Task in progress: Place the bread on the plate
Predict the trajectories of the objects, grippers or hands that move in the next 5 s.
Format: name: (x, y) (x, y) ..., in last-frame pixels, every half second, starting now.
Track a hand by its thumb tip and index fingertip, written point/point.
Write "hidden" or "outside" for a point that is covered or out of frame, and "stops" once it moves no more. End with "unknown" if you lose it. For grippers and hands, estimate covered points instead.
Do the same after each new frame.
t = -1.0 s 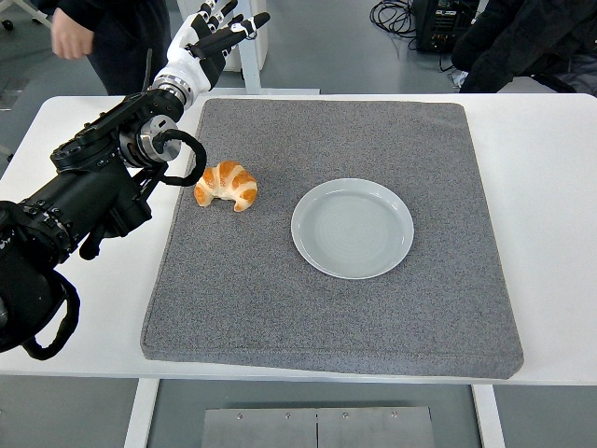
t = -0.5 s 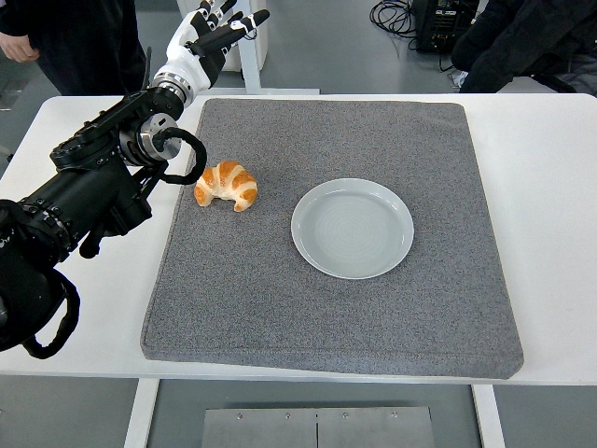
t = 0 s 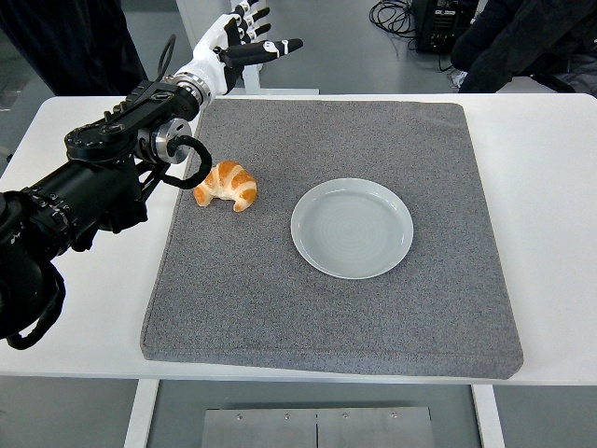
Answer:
golden croissant: (226, 184) (226, 184) (226, 184) (226, 184) (226, 184) (226, 184) (226, 184) (228, 184) (232, 173) (225, 59) (250, 24)
black and white robot hand: (301, 43)/(257, 0) (335, 98)/(329, 26) (250, 126)/(283, 41) (217, 175)/(266, 103) (194, 212)/(244, 149) (210, 206)/(255, 140) (226, 204)/(270, 138) (233, 205)/(273, 143) (239, 191)/(262, 168) (234, 81)/(260, 51) (259, 48)/(287, 16)

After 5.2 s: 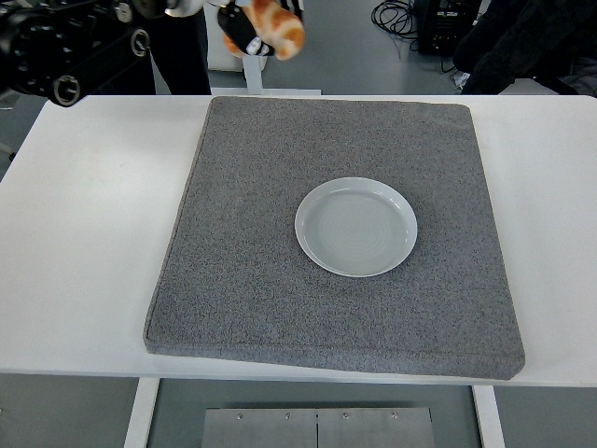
golden croissant: (265, 27) (360, 72) (362, 114) (356, 185) (342, 212) (336, 225) stops
black and white robot hand: (273, 51)/(301, 20) (364, 95)/(397, 65) (365, 136)/(399, 111) (357, 204)/(391, 186) (343, 230)/(378, 212) (343, 243)/(389, 218) (376, 231)/(453, 177) (407, 148)/(451, 72) (379, 48)/(362, 3) (291, 9)/(267, 5) (265, 33)/(236, 30)

